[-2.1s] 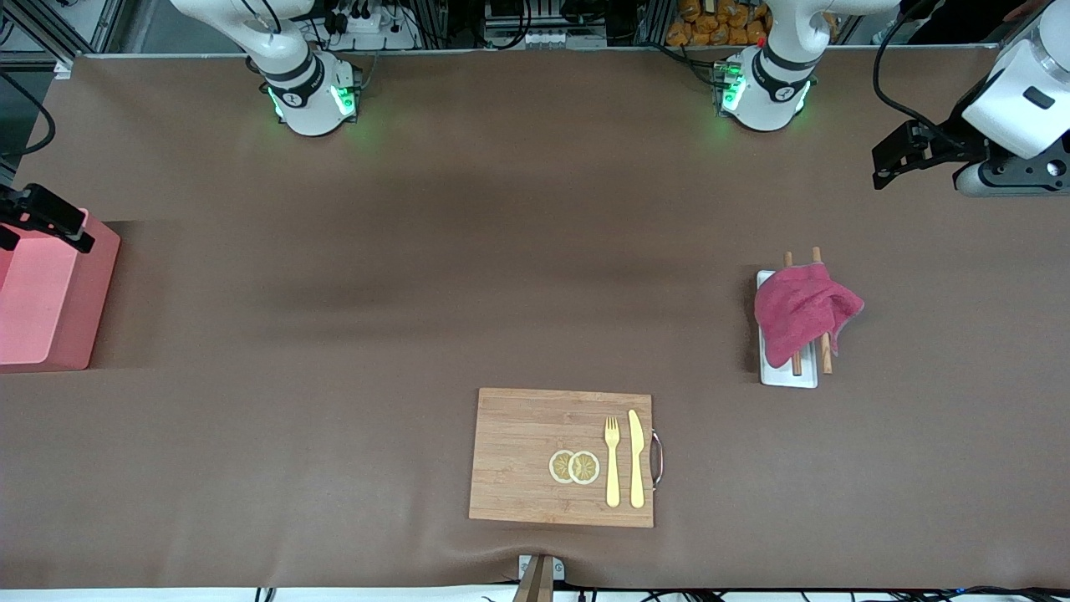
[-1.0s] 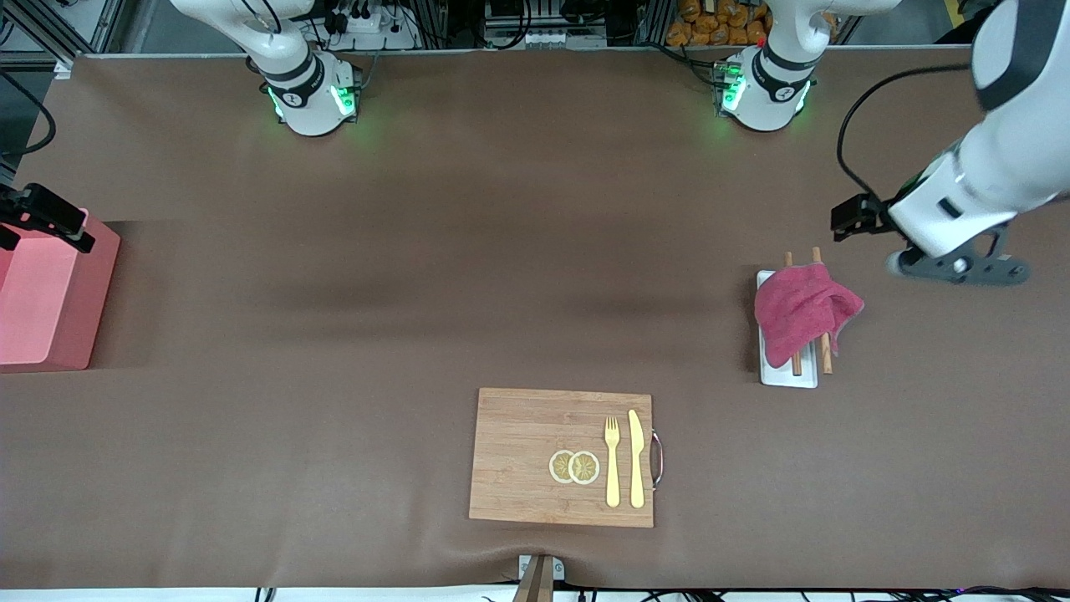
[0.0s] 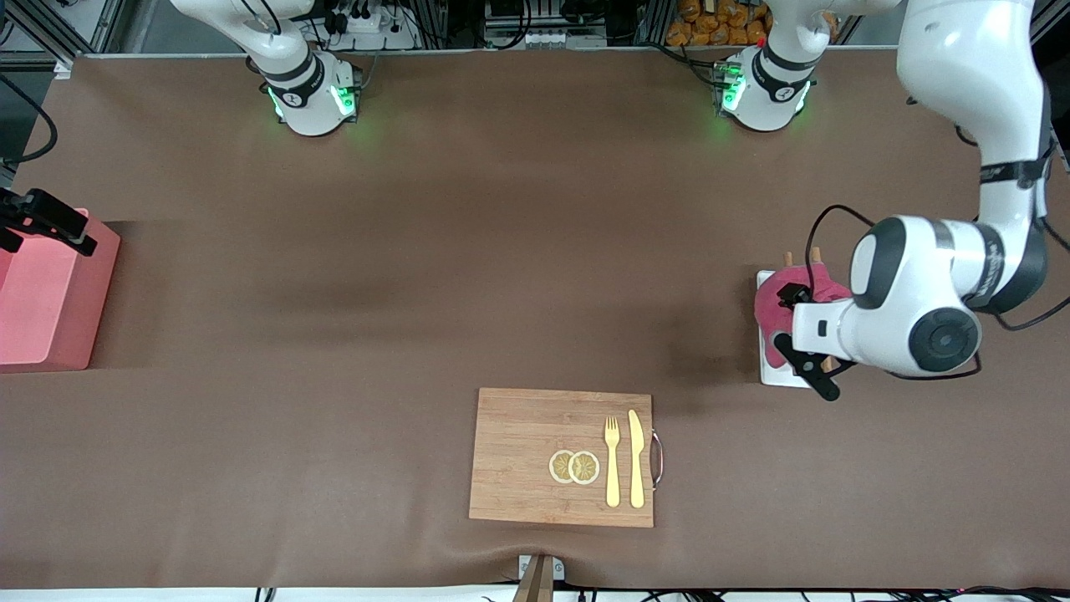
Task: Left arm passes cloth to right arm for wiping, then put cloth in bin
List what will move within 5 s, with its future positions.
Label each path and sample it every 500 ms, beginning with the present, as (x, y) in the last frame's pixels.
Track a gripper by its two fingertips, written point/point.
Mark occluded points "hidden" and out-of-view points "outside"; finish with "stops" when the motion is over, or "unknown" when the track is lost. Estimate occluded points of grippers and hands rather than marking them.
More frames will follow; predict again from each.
pink cloth: (804, 311) (804, 311) (804, 311) (804, 309) (803, 306) (797, 298) (688, 266) (573, 257) (478, 243) (430, 235) (423, 242)
robot's left gripper: (784, 303)/(819, 340) (780, 311)/(812, 346) (775, 311)/(806, 346) (784, 308)/(803, 326) (798, 314)/(800, 315) (802, 289)/(804, 290) (697, 252)/(699, 253) (573, 243)/(574, 244) (479, 221)/(481, 221) (419, 216)/(420, 215) (409, 231)/(411, 230)
robot's right gripper: (21, 246)/(90, 250) (25, 250)/(93, 254) (27, 251)/(95, 255) (28, 251)/(95, 255) (32, 252)/(98, 255) (53, 251)/(112, 259) (158, 222)/(193, 254) (260, 221)/(278, 270) (343, 217)/(356, 274) (386, 216)/(398, 271) (404, 210)/(415, 250)

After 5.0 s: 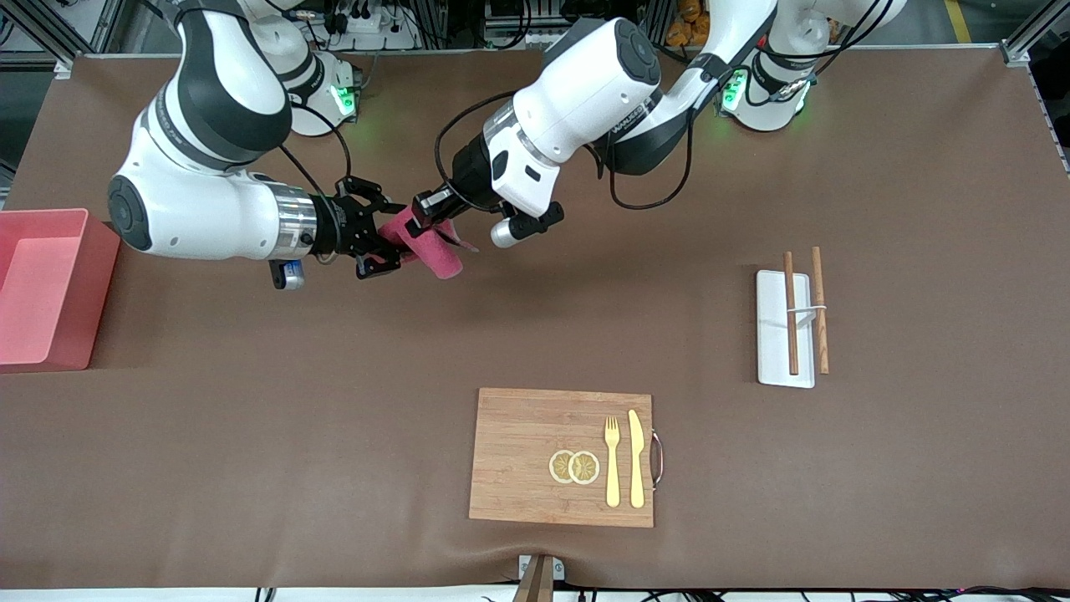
pink cloth: (423, 242) (417, 248) (407, 263) (420, 298) (349, 322) (231, 331) (160, 325) (208, 328) (299, 328) (368, 320) (341, 322)
robot's left gripper: (409, 231)/(411, 230) (409, 234)/(414, 232) (412, 254)/(450, 245) (523, 324)/(564, 300) (665, 320)/(711, 296) (803, 254)/(861, 247) (871, 199)/(938, 208) (863, 189)/(936, 197) (866, 189)/(940, 192) stops
robot's right gripper: (404, 209)/(414, 250) (410, 235)/(410, 236) (389, 247)/(390, 249) (421, 283)/(422, 284) (381, 316)/(382, 317) (215, 324)/(216, 325) (127, 324)/(128, 324) (185, 327)/(186, 328) (283, 323)/(284, 323) (363, 310)/(364, 310) (341, 315)/(342, 315)

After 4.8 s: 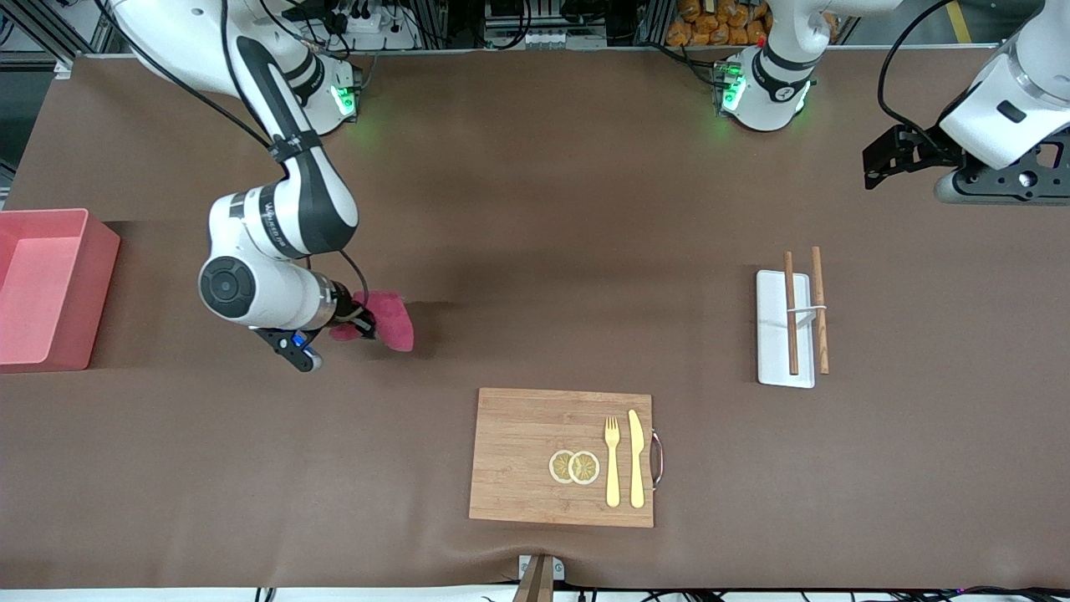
pink cloth: (378, 319) (292, 321) (137, 288) (31, 266) (15, 281) (28, 302) (35, 311) stops
robot's right gripper: (364, 310)/(365, 311) (274, 316)/(274, 317) (125, 291)/(126, 291) outside outside outside/(8, 306) outside/(15, 302) (5, 306)/(58, 299) (116, 300)/(167, 305) (155, 273)/(210, 280) (104, 242)/(163, 248)

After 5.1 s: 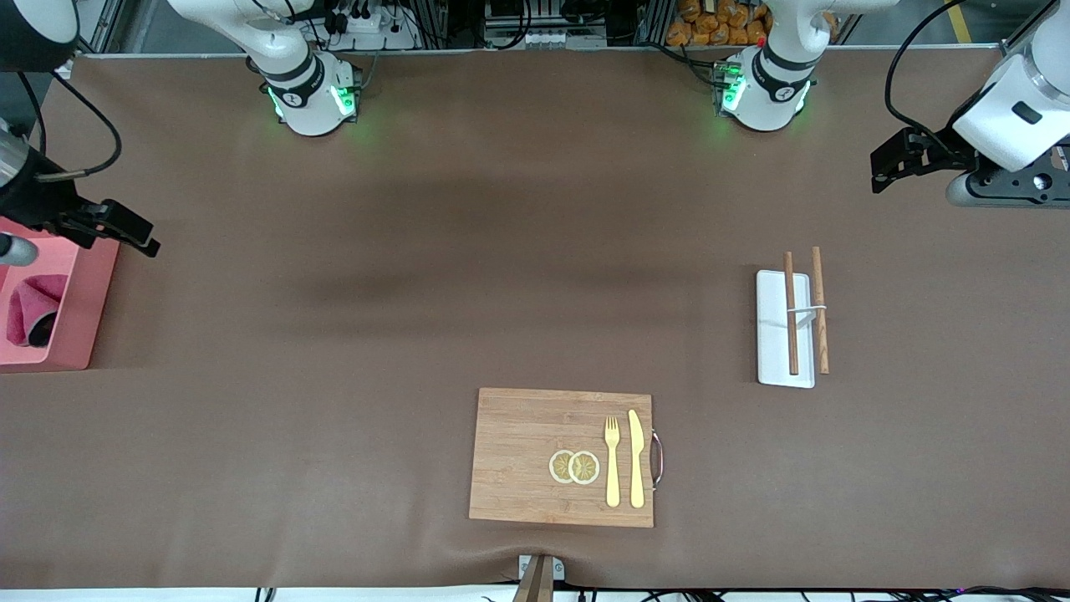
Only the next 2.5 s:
robot's right gripper: (95, 243)/(154, 251) (64, 247)/(126, 261) (13, 258)/(77, 275) (27, 251)/(89, 267) (39, 249)/(99, 263) (39, 249)/(99, 263)

